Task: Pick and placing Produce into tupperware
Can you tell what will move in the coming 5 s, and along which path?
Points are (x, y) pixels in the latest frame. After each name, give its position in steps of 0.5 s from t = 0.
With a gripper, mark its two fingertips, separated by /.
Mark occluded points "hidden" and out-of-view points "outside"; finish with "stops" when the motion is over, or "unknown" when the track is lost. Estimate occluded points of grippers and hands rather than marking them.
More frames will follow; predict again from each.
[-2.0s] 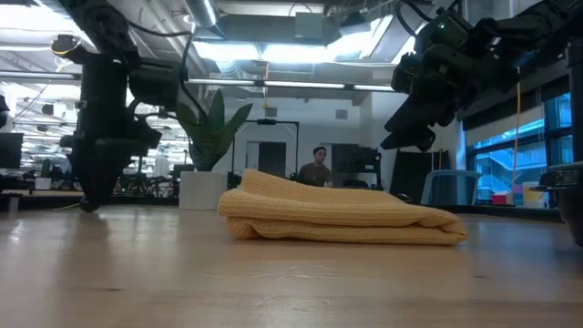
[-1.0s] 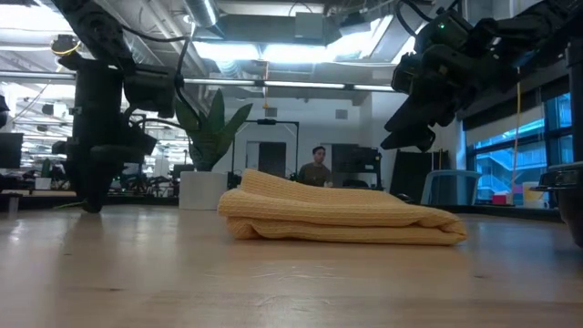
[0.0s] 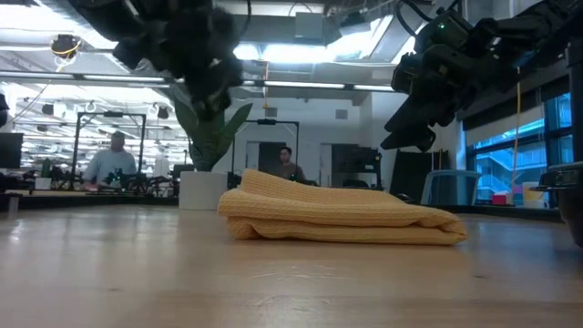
green chili pepper: (207, 116) (239, 86) hidden hidden hidden hidden hidden hidden hidden hidden hidden
robot's left gripper: (240, 84)/(234, 65) (291, 50)/(287, 34) (435, 38)/(438, 22) (561, 85)/(580, 73) outside outside outside outside outside (451, 155)/(461, 150) (303, 86)/(306, 76)
robot's right gripper: (388, 133)/(384, 150) (387, 131)/(383, 149) (387, 131)/(382, 148) (389, 133)/(384, 150) (402, 155)/(398, 171) (398, 150)/(393, 167) (398, 150)/(393, 167) (398, 150)/(393, 167) (398, 150)/(393, 167) (398, 151)/(394, 168) (401, 154)/(396, 171)

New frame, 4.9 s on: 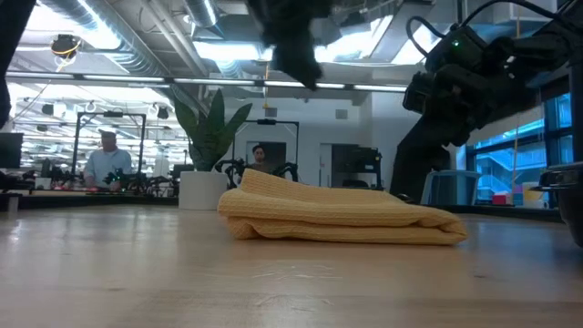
robot's left gripper: (322, 92)/(325, 82) (268, 94)/(267, 88) (272, 121)/(265, 120) (271, 142)/(263, 146) (262, 177)/(248, 182) (240, 192)/(226, 196) (239, 198)/(226, 201) (232, 208)/(218, 211) (228, 209)/(219, 211) (232, 208)/(225, 210) (277, 158)/(273, 158)
robot's right gripper: (401, 154)/(396, 171) (401, 155)/(396, 171) (399, 152)/(391, 165) (388, 136)/(380, 148) (390, 138)/(382, 151) (388, 137)/(380, 149) (383, 140)/(378, 150) stops

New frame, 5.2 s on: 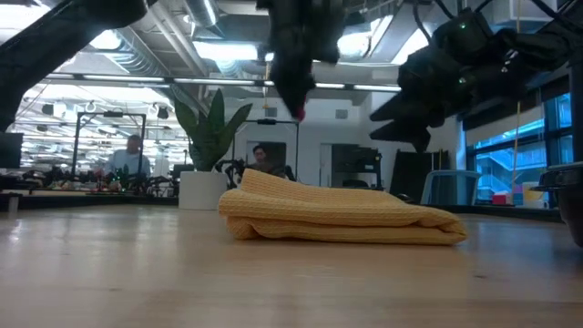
small red produce piece: (300, 114) (323, 72) (343, 56) (361, 59) (363, 60) (365, 62) (370, 64) (388, 70) (405, 75) (461, 90) hidden
robot's left gripper: (298, 125)/(294, 123) (331, 66)/(326, 66) (346, 61)/(344, 60) (361, 66)/(358, 68) (365, 62)/(363, 64) (372, 54)/(371, 57) (360, 55)/(358, 56) (298, 25)/(298, 21) (227, 62)/(229, 58) (188, 86)/(190, 83) (172, 96)/(173, 92)
robot's right gripper: (374, 123)/(373, 141) (364, 71)/(359, 94) (368, 50)/(359, 74) (360, 42)/(357, 66) (360, 43)/(357, 67) (359, 48)/(358, 60) (358, 56)/(358, 66) (363, 76)/(362, 85) (385, 76)/(383, 86) (443, 89)/(440, 98) (578, 104)/(579, 119)

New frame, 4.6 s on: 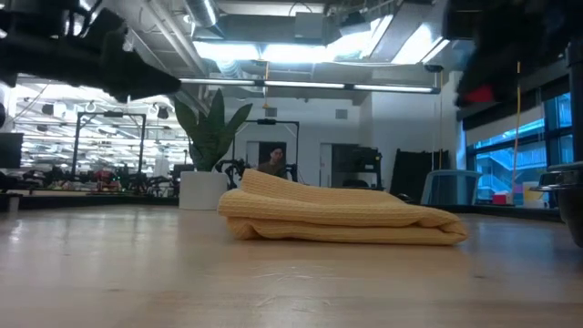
robot's left gripper: (181, 88)/(183, 84) (172, 96)/(173, 92) (172, 96)/(173, 93) (172, 96)/(173, 93) (172, 96)/(173, 93) (172, 96)/(173, 93) (172, 91)/(174, 87) (167, 92)/(171, 89) (167, 91)/(170, 88) (153, 88)/(156, 85) (153, 90)/(156, 86)
robot's right gripper: (461, 99)/(459, 110) outside outside outside outside outside (521, 120)/(520, 129) (420, 73)/(420, 80) (446, 71)/(444, 78) (470, 62)/(467, 70) (455, 93)/(456, 98)

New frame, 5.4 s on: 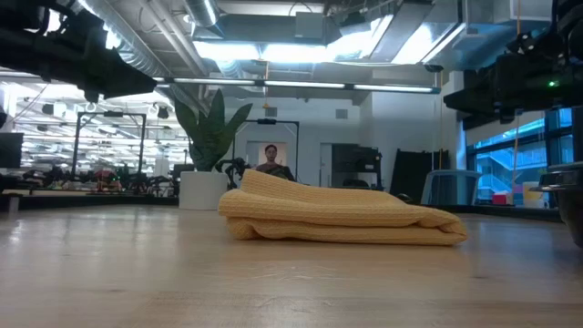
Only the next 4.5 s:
robot's left gripper: (154, 90)/(157, 86) (159, 102)/(162, 98) stops

